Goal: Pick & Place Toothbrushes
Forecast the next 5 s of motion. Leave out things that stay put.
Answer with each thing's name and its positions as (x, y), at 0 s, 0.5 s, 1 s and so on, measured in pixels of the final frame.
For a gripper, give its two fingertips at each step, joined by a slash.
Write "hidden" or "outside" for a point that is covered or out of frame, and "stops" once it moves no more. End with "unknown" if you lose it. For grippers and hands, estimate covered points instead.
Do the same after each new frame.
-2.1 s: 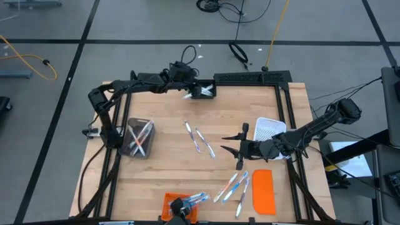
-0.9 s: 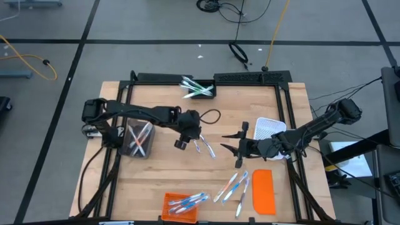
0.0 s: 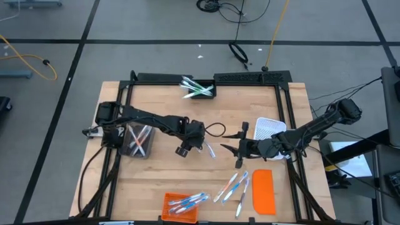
purple and white toothbrush: (193, 136) (193, 136) (193, 136) (193, 136) (193, 134) (193, 127) (200, 125) (203, 127) (207, 128) (210, 129) (211, 129)
robot's left gripper: (197, 140)/(193, 146) (197, 141)/(193, 147) (197, 141)/(193, 147) (195, 143)/(193, 146) (194, 144)/(194, 144) (197, 132)/(197, 132) (209, 127)/(209, 127) (212, 130)/(212, 130) (216, 131)/(216, 131) (219, 132)/(219, 132) (220, 131)/(220, 132)
robot's right gripper: (221, 144)/(222, 137) (221, 144)/(222, 137) (221, 144)/(222, 137) (221, 144)/(222, 137) (221, 144)/(222, 137) (221, 144)/(222, 137) (221, 143)/(222, 136) (220, 137)/(222, 131) (217, 136)/(219, 130) stops

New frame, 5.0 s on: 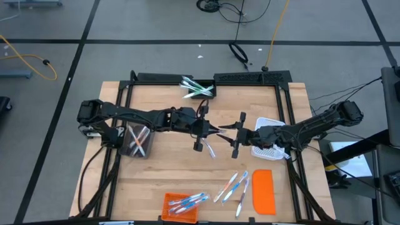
purple and white toothbrush: (211, 129) (211, 129) (212, 129) (227, 127) (246, 123) (264, 118) (277, 117) (277, 119) (276, 125) (272, 141) (271, 146)
robot's left gripper: (220, 131)/(220, 132) (220, 131)/(220, 131) (220, 131)/(220, 132) (220, 127)/(219, 131) (218, 127)/(218, 131) (218, 127)/(217, 131) (218, 127)/(217, 131) (218, 127)/(217, 131) (218, 127)/(217, 131) (218, 127)/(217, 131) (210, 132)/(209, 136)
robot's right gripper: (217, 133)/(218, 127) (217, 133)/(218, 128) (217, 131)/(218, 130) (220, 129)/(221, 127) (237, 122)/(238, 120) (258, 114)/(259, 113) (271, 114)/(272, 113) (271, 117)/(271, 116) (266, 122)/(268, 118) (264, 124)/(267, 118) (261, 123)/(264, 117)

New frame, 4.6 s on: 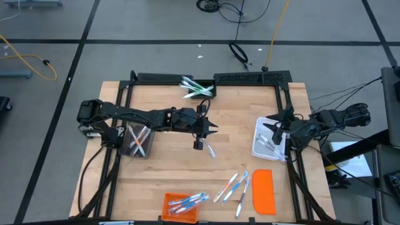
robot's left gripper: (218, 127)/(217, 131) (208, 133)/(207, 137) (208, 138)/(206, 141) (207, 139)/(206, 142) (209, 138)/(208, 142) (212, 134)/(213, 137) (210, 136)/(210, 139) (208, 139)/(206, 148) (208, 140)/(205, 148) (206, 146)/(206, 146) (209, 141)/(209, 142)
robot's right gripper: (264, 124)/(267, 118) (261, 123)/(264, 117) (259, 126)/(261, 119) (256, 127)/(258, 120) stops

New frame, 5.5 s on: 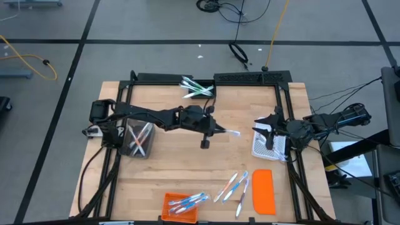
purple and white toothbrush: (223, 130) (227, 124) (227, 123) (227, 123) (228, 124) (229, 123) (252, 119) (266, 121) (270, 127) (268, 131) (265, 134)
robot's left gripper: (225, 131)/(224, 132) (231, 124)/(231, 125) (232, 123)/(232, 124) (231, 124)/(231, 125) (231, 125)/(231, 126) (230, 121)/(231, 124) (228, 120)/(228, 127) (226, 122)/(226, 129) (225, 125)/(225, 132) (224, 131)/(223, 138) (224, 132)/(223, 139)
robot's right gripper: (253, 128)/(255, 121) (245, 129)/(246, 122) (236, 131)/(237, 123) (232, 127)/(233, 119) (229, 123)/(231, 118) (229, 122)/(230, 121) (244, 118)/(244, 117) (259, 119)/(259, 119) (263, 124)/(263, 124) (262, 132)/(262, 129) (258, 141)/(258, 134)

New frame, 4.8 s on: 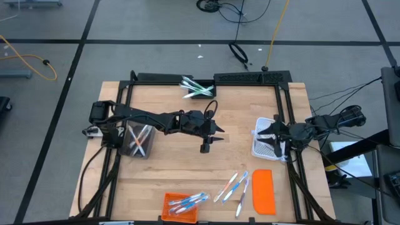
orange and white toothbrush: (226, 187) (226, 187) (226, 187) (226, 187) (225, 186) (223, 185) (221, 183) (222, 177) (225, 167) (228, 159) (228, 155)
robot's left gripper: (224, 132)/(223, 139) (224, 133)/(223, 140) (223, 155)/(221, 162) (222, 153)/(221, 160) stops
robot's right gripper: (258, 139)/(259, 134) (258, 142)/(257, 135) (254, 143)/(254, 136) (245, 161)/(243, 154) (241, 177)/(238, 170) (236, 181)/(234, 174) (233, 180)/(231, 174) (232, 177)/(232, 176) (235, 166)/(235, 166) (237, 158)/(237, 157) (236, 152)/(236, 151)

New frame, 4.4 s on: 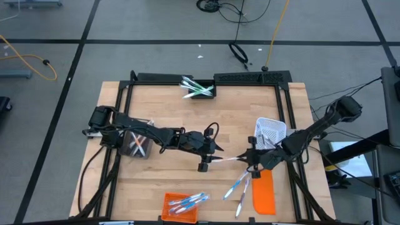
orange and white toothbrush: (227, 159) (228, 156) (228, 152) (226, 148) (221, 145) (217, 142) (206, 136) (186, 127) (161, 122) (144, 134) (142, 136)
robot's left gripper: (223, 151)/(222, 158) (223, 150)/(222, 158) (223, 144)/(222, 151) (221, 145)/(220, 151) (220, 147)/(220, 148) (212, 145)/(212, 145) (204, 139)/(204, 139) (181, 130)/(181, 130) (156, 127)/(156, 127) (138, 138)/(138, 138) (137, 141)/(137, 141)
robot's right gripper: (237, 159)/(237, 159) (236, 152)/(236, 152) (236, 151)/(236, 151) (235, 149)/(235, 149) stops

